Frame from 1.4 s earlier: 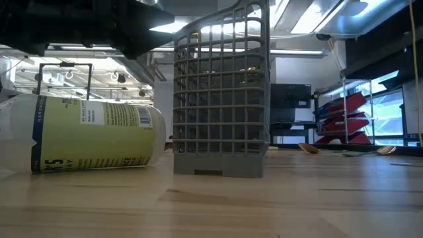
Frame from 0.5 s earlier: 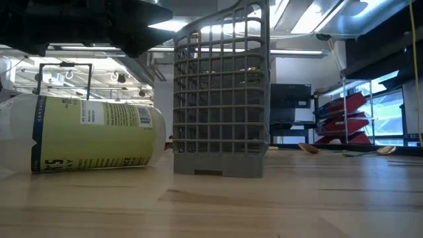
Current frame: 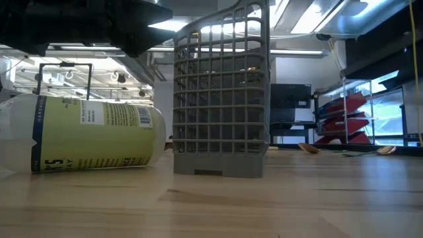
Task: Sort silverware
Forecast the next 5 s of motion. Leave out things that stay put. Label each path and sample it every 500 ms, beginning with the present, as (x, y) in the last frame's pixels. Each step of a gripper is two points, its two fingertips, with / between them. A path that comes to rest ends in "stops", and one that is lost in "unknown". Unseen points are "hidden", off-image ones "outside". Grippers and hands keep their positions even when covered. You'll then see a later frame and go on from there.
robot's left gripper: (175, 32)/(172, 15) (176, 27)/(169, 10) (182, 10)/outside (196, 10)/outside outside (235, 7)/outside (245, 12)/outside (244, 8)/outside (244, 9)/outside (241, 1)/outside outside
robot's right gripper: outside outside outside outside outside outside/(214, 3) (215, 2)/(215, 7) (214, 2)/(216, 12) (214, 2)/(216, 12) outside outside

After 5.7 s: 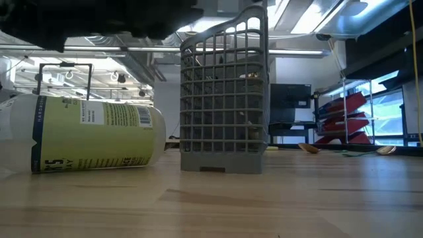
gold spoon with green handle: (318, 149) (318, 149) (318, 149) (318, 149) (318, 149) (318, 149) (318, 149) (318, 149) (333, 139) (344, 129) hidden
robot's left gripper: (203, 12)/(196, 0) (210, 24)/(211, 16) (214, 27)/(220, 21) outside outside (182, 16)/outside (182, 17)/outside (183, 21)/(168, 3) (182, 20)/(168, 3) (181, 14)/outside outside
robot's right gripper: outside outside outside outside (337, 74)/(340, 71) (331, 124)/(327, 123) (327, 138)/(323, 137) (328, 156)/(324, 155) (340, 152)/(340, 152) (362, 113)/(362, 113) outside

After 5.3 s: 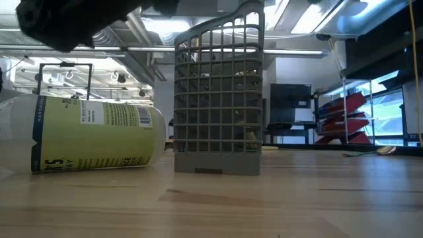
gray cutlery basket: (219, 93) (219, 93) (219, 93) (219, 93) (219, 93) (219, 93) (218, 92) (213, 92) (209, 92) stops
robot's right gripper: outside outside outside outside outside outside outside outside outside (296, 11)/(292, 17) (349, 104)/(344, 108)

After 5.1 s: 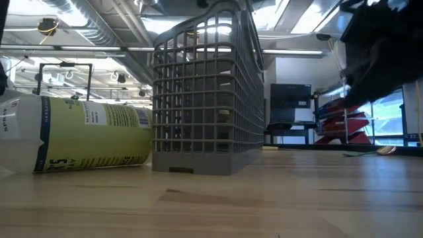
robot's left gripper: outside (267, 26)/(267, 26) (265, 27)/(265, 27) (257, 26)/(257, 26) (254, 28)/(254, 28) (255, 33)/(256, 33) (253, 32)/(261, 32) (253, 29)/(262, 29) outside outside (145, 6)/(148, 2)
robot's right gripper: (348, 95)/(343, 101) (332, 88)/(329, 93) (334, 117)/(330, 120) (332, 114)/(327, 118) (331, 113)/(327, 117) (331, 112)/(327, 116) (333, 112)/(329, 117) (333, 112)/(329, 117) (333, 112)/(329, 117) (332, 111)/(327, 116) (304, 74)/(301, 80)

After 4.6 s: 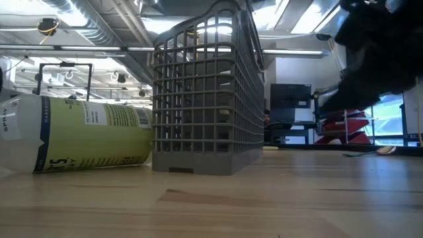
gold spoon with green handle: (373, 152) (373, 152) (373, 152) (373, 152) (373, 152) (373, 152) (376, 148) (381, 137) (362, 65) hidden hidden
robot's left gripper: outside (137, 34)/(140, 30) (134, 90)/(138, 88) (151, 67)/(150, 63) (141, 58)/(138, 54) (139, 60)/(133, 56) (139, 60)/(134, 56) (139, 53)/(134, 49) (135, 0)/outside outside outside
robot's right gripper: (321, 99)/(318, 105) (303, 74)/(301, 80) (304, 77)/(302, 82) (348, 90)/(345, 89) (369, 109)/(364, 110) (375, 147)/(369, 147) (387, 159)/(383, 158) (380, 135)/(380, 135) (340, 51)/(340, 51) outside outside

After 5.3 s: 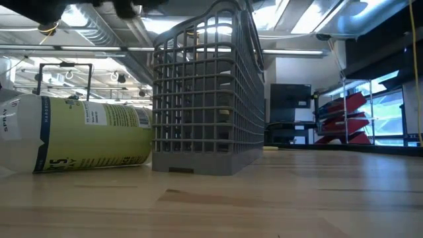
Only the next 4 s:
robot's left gripper: outside outside outside outside/(209, 13) outside/(212, 19) outside/(215, 20) outside/(216, 15) (222, 2)/(219, 20) (223, 18)/(223, 19)
robot's right gripper: outside outside outside (216, 1)/(216, 1) (213, 19)/(213, 19) stops

